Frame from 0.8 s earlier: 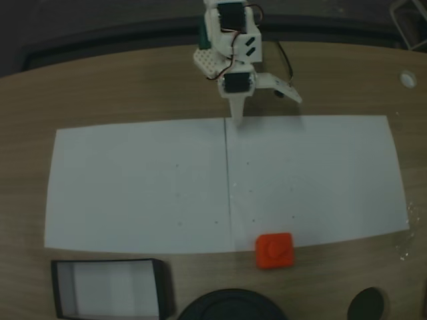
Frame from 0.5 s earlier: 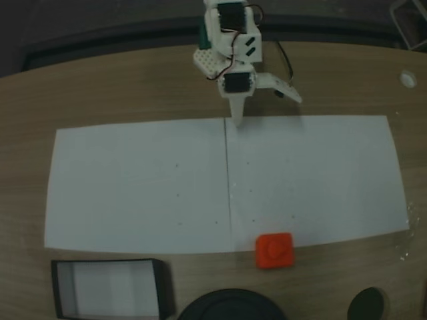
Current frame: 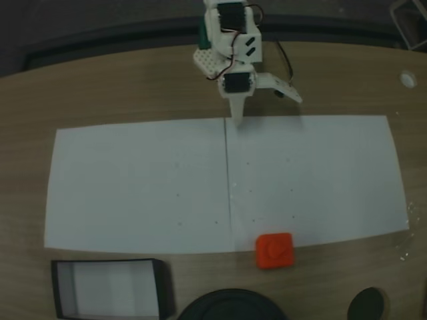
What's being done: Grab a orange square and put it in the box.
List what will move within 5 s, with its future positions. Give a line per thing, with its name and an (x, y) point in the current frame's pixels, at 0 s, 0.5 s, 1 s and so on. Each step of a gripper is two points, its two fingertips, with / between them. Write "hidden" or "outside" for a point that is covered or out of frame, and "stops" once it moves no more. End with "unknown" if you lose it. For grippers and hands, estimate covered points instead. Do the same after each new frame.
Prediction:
orange square block: (274, 251) (274, 251) (274, 251) (274, 251) (274, 251) (274, 251) (265, 253) (242, 257) (218, 262) (86, 256) (102, 274)
gripper: (241, 137)/(241, 137) (241, 137)/(241, 137) (241, 137)/(241, 137) (245, 139)/(245, 139) (258, 123)/(255, 124) (279, 213)/(269, 183) (294, 250)/(284, 212) (288, 264)/(279, 228) (235, 288)/(236, 267) (65, 269)/(82, 260) (90, 293)/(102, 281)

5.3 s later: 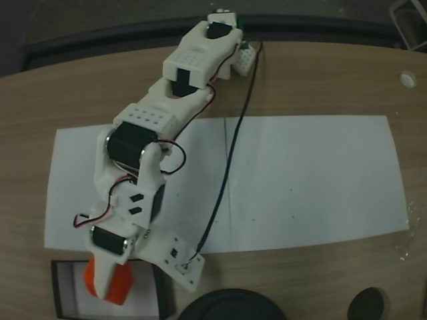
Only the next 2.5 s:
orange square block: (108, 279) (131, 290) stops
gripper: (100, 297)/(117, 279) (114, 289)/(132, 268) (269, 160)/(269, 160) (263, 17)/(263, 17) (252, 33)/(252, 33) (237, 135)/(237, 135)

